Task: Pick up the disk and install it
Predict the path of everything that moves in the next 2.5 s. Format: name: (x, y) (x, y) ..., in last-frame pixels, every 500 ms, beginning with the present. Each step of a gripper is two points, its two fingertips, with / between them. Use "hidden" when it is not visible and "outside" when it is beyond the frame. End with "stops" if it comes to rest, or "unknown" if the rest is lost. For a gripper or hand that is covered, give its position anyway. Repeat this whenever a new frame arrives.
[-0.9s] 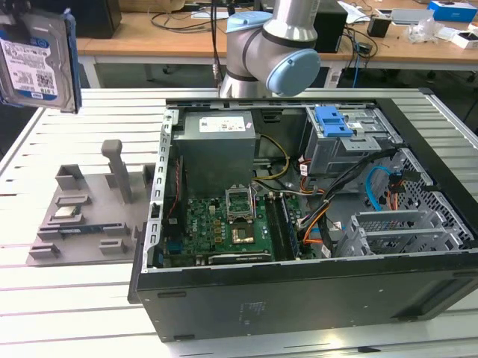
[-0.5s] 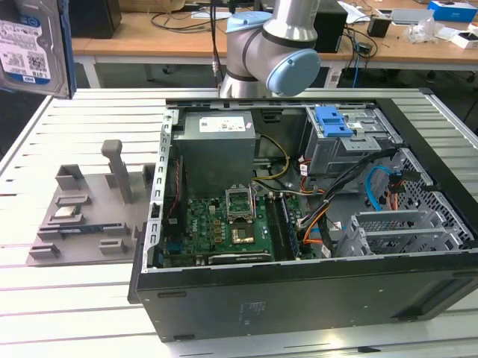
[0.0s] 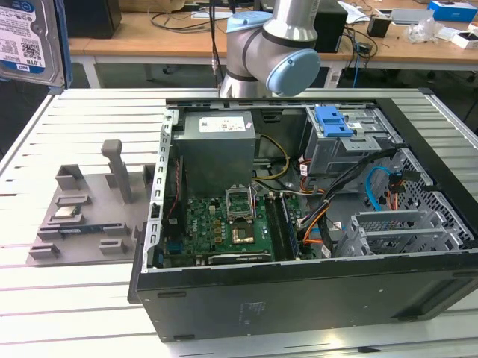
hard disk in blue caddy: (23, 31) (26, 31) (31, 31) (49, 31) (64, 32) (83, 32)
gripper: outside/(2, 4) outside/(4, 4) outside/(17, 4) outside/(35, 4) outside/(50, 4) outside/(74, 4)

